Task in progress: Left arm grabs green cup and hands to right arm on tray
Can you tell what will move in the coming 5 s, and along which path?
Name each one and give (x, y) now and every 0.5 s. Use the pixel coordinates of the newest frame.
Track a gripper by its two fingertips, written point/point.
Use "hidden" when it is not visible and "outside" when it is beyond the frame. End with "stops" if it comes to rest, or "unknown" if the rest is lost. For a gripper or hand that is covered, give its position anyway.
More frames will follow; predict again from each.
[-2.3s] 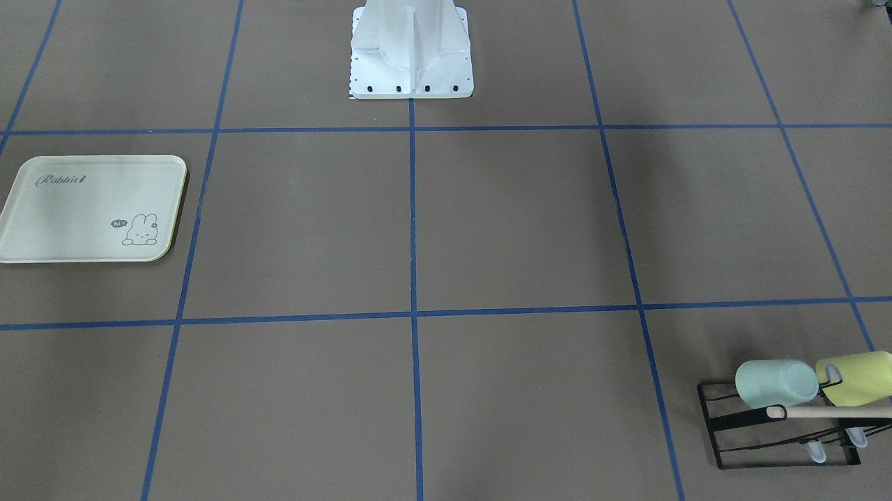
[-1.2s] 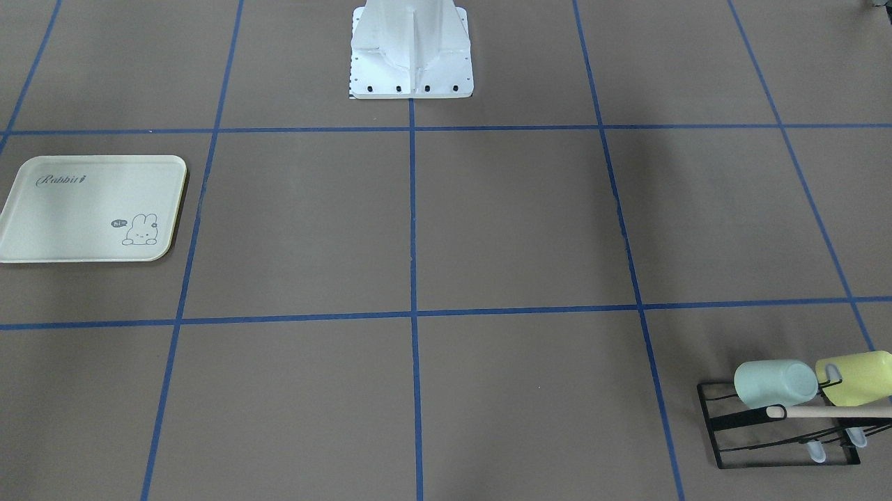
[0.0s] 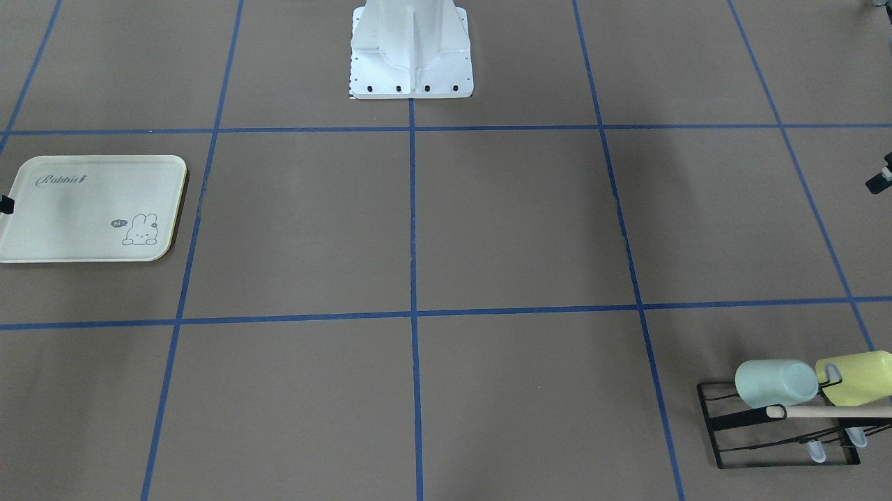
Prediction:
pale green cup: (775, 383) (775, 383) (775, 383) (775, 383) (775, 383) (776, 384) (780, 386) (784, 389) (768, 371) (716, 312) (619, 250)
robot's left gripper: outside/(870, 191) (866, 223)/(820, 222) (843, 272)/(792, 278) (815, 325)/(762, 336) (811, 351)/(755, 361) (817, 366)/(759, 376) (822, 372)/(764, 382) (810, 378)/(768, 385) (846, 368)/(800, 375) (843, 308)/(795, 320) (633, 223)/(596, 231)
robot's right gripper: (11, 209)/outside (30, 210)/outside (41, 211)/outside (55, 211)/outside (61, 211)/(3, 231) (62, 211)/(3, 232) (64, 213)/(4, 233) (66, 217)/(6, 237) (71, 219)/(12, 239) (77, 235)/(18, 256) (120, 246)/(63, 265)

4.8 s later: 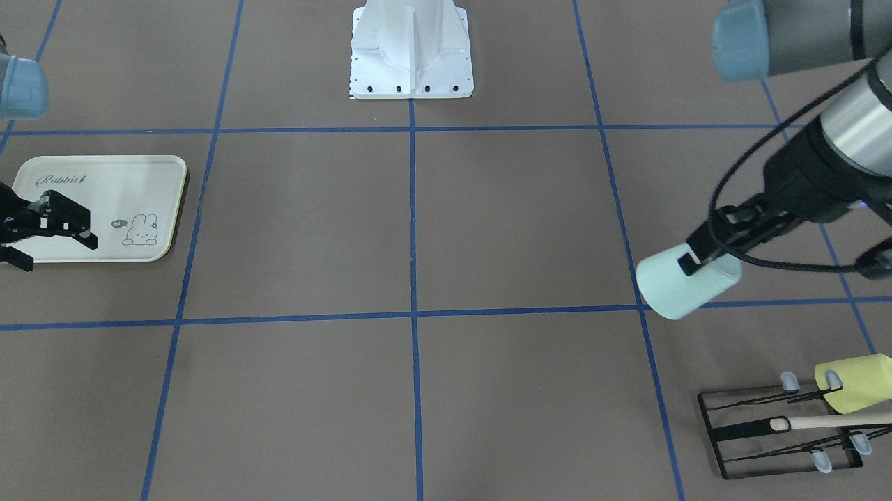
pale green cup: (687, 278) (531, 214) (441, 151) (388, 88) (379, 58) (386, 39) (392, 21) (389, 17) (380, 19) (372, 21) (354, 22)
robot's left gripper: (731, 257)/(691, 269) (550, 195)/(515, 197) (451, 135)/(421, 129) (409, 80)/(390, 66) (414, 52)/(405, 35) (421, 31)/(417, 13) (418, 18)/outside (413, 19)/(411, 1) (399, 14)/outside (396, 23)/(393, 8) (397, 29)/(395, 15)
robot's right gripper: (93, 244)/(33, 264) (162, 237)/(111, 256) (219, 203)/(182, 224) (239, 156)/(217, 182) (278, 97)/(269, 133) (316, 52)/(316, 92) (333, 25)/(337, 68) (342, 20)/(348, 63) (350, 22)/(356, 61) (360, 23)/(362, 44) (361, 33)/(361, 35)

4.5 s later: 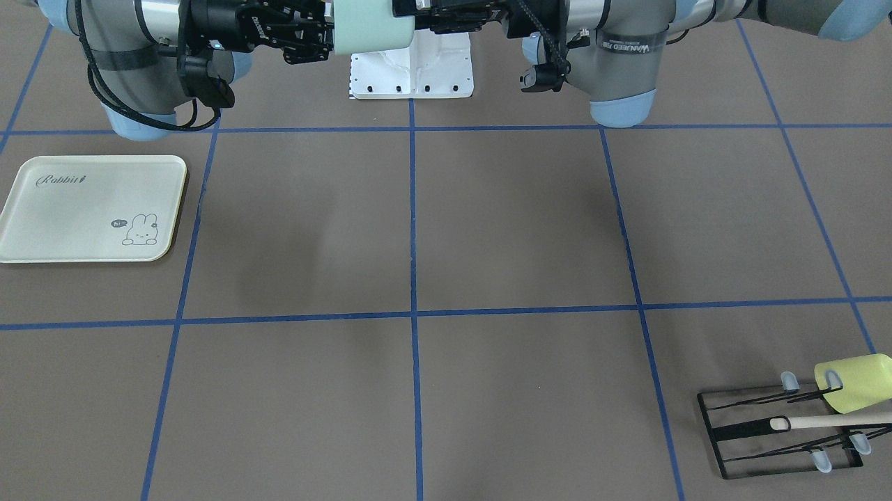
pale green cup: (372, 21) (353, 22) (328, 33) (242, 134) (161, 223) (112, 250) (63, 277) (27, 288) (55, 223) (58, 211) (62, 200)
robot's left gripper: (396, 23)/(393, 8) (397, 29)/(395, 15) (433, 46)/(435, 24) (511, 116)/(516, 95) (577, 178)/(554, 169) (602, 199)/(577, 199) (612, 206)/(588, 208) (636, 223)/(607, 225) (696, 241)/(659, 243) (722, 244)/(682, 246) (723, 243)/(683, 245)
robot's right gripper: (360, 23)/(363, 43) (361, 33)/(361, 35) (324, 41)/(325, 43) (252, 129)/(252, 130) (135, 234)/(135, 235) (26, 260)/(25, 260) outside outside (34, 224)/(32, 225) (36, 204)/(33, 204) (40, 199)/(38, 199)

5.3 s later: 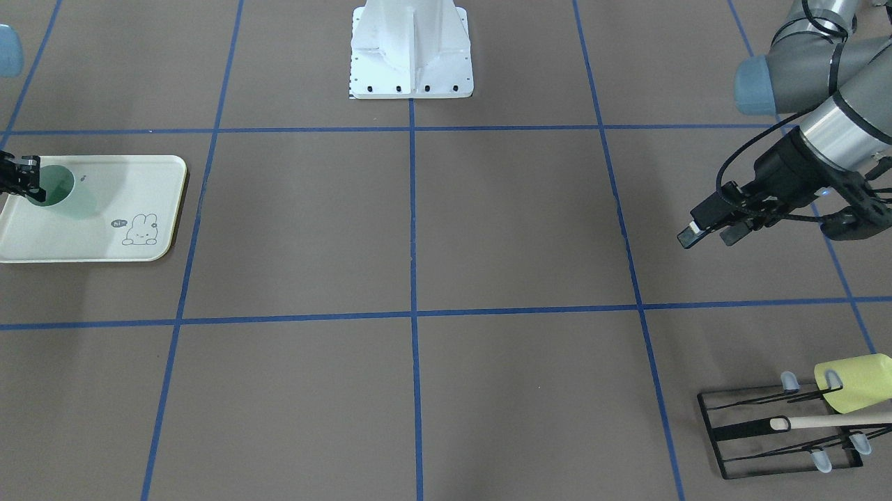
robot's left gripper: (722, 242)/(683, 243) (720, 234)/(680, 236) (718, 226)/(677, 229) (755, 236)/(705, 233) (847, 213)/(792, 204) (884, 177)/(831, 167) outside/(860, 152) outside/(879, 136) outside/(883, 130) outside outside
robot's right gripper: (43, 198)/(40, 198) (53, 197)/(39, 200) (61, 179)/(10, 192) (8, 165)/outside outside outside outside outside outside outside outside

